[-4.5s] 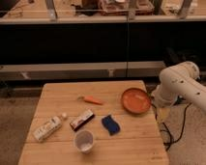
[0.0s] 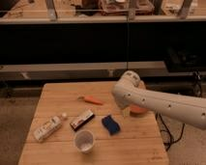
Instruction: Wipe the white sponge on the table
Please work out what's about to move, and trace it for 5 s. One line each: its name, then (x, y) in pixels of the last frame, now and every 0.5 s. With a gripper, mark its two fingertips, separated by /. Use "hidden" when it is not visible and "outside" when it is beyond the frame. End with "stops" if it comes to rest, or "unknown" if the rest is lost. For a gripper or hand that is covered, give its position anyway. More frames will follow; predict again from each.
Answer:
robot's right gripper: (124, 116)/(114, 96) (123, 115)/(112, 96) (120, 115)/(109, 96) (121, 116)/(110, 98) (123, 123)/(114, 103) (122, 131)/(122, 107) (120, 130)/(122, 107) (119, 130)/(121, 108) (119, 130)/(119, 108) (118, 130)/(118, 108) (117, 130)/(117, 109)

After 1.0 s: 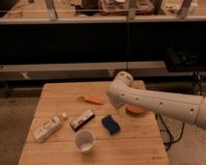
robot's right gripper: (120, 115)/(109, 96) (121, 116)/(110, 98) (123, 123)/(114, 103) (122, 131)/(122, 107) (120, 130)/(122, 107) (119, 130)/(121, 108) (119, 130)/(119, 108) (118, 130)/(118, 108) (117, 130)/(117, 109) stops

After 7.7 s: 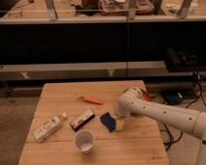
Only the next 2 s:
robot's right gripper: (117, 128)/(114, 108) (116, 128)/(112, 108) (117, 127)/(111, 108) (118, 127)/(110, 109) (116, 129)/(106, 112)

